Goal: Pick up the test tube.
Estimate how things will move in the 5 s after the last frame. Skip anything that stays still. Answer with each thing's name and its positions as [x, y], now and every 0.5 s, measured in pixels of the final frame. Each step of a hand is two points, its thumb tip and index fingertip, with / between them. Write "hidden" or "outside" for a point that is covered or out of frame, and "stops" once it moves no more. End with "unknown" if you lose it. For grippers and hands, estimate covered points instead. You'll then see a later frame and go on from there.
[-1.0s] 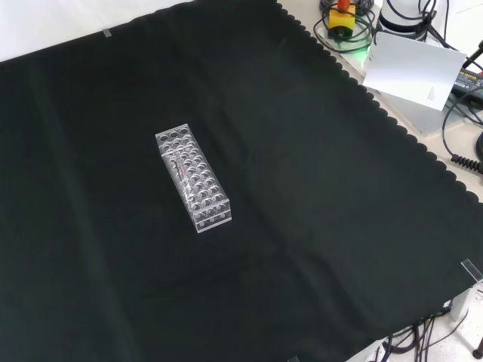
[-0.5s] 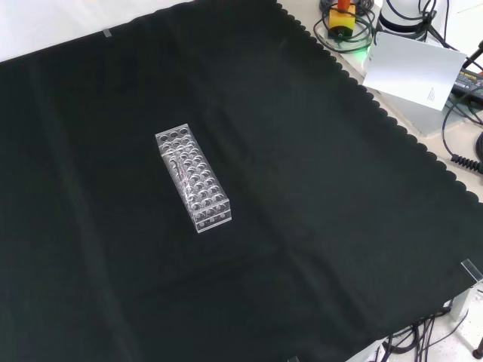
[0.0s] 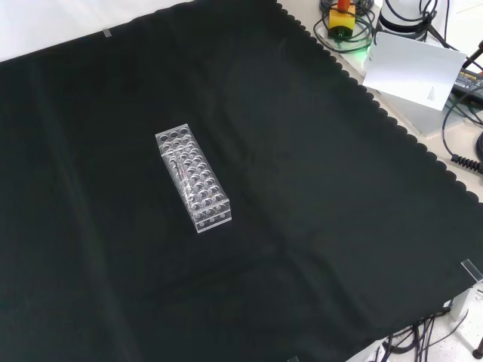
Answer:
white and black robot hand: outside outside outside [235, 57]/[177, 56] [223, 79]/[165, 79] [201, 112]/[148, 115] [186, 137]/[137, 144] [189, 154]/[145, 165] [193, 160]/[155, 172] [196, 164]/[165, 175] [194, 165]/[173, 174]

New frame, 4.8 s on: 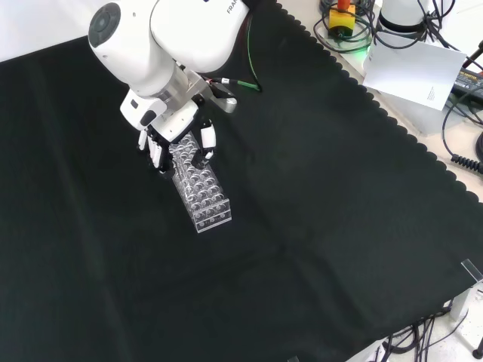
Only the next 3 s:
clear glass test tube: [182, 180] [186, 179] [185, 176] [184, 174] [181, 170] [175, 163] [169, 148]
white and black robot hand: [196, 166]/[170, 176] [191, 164]/[177, 171] [191, 162]/[177, 169] [190, 160]/[176, 167] [188, 156]/[174, 161] [184, 147]/[171, 152] [182, 129]/[167, 134]

